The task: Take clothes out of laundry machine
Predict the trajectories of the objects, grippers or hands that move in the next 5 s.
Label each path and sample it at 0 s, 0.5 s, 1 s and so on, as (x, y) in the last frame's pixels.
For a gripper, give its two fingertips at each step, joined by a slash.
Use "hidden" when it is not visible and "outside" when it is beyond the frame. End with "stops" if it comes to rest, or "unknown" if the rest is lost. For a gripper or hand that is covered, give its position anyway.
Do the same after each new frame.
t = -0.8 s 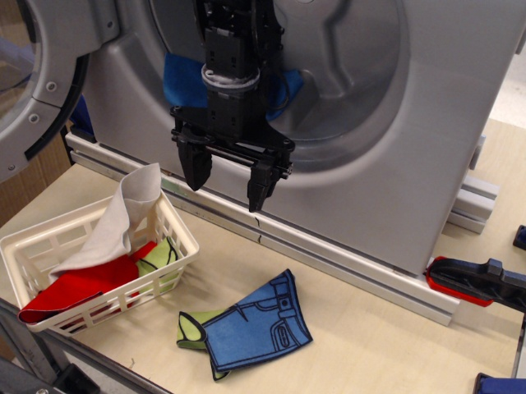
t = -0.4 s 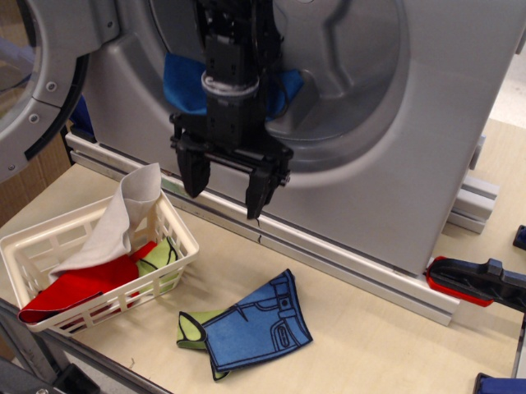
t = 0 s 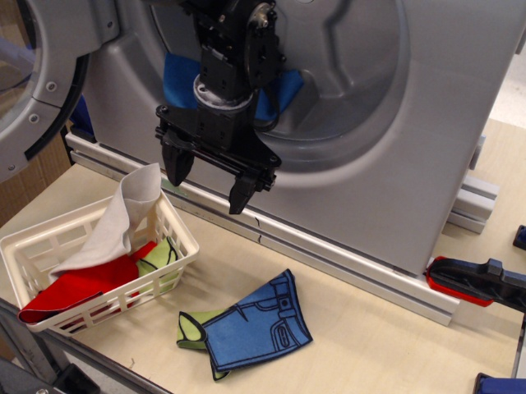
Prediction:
blue cloth: (228, 87) (231, 85) (234, 82) (237, 79) (236, 73) (206, 87) (185, 128) (151, 175) (117, 222) (111, 240) (117, 240)
black robot gripper: (175, 185)/(234, 213) (192, 150)/(245, 178) (209, 114)/(256, 142) (224, 87)/(264, 113) (235, 97)/(258, 113) (201, 116)/(215, 126) (177, 151)/(192, 158) (140, 203)/(157, 207) (103, 255)/(121, 255) (93, 281)/(111, 279) (93, 285)/(116, 282)

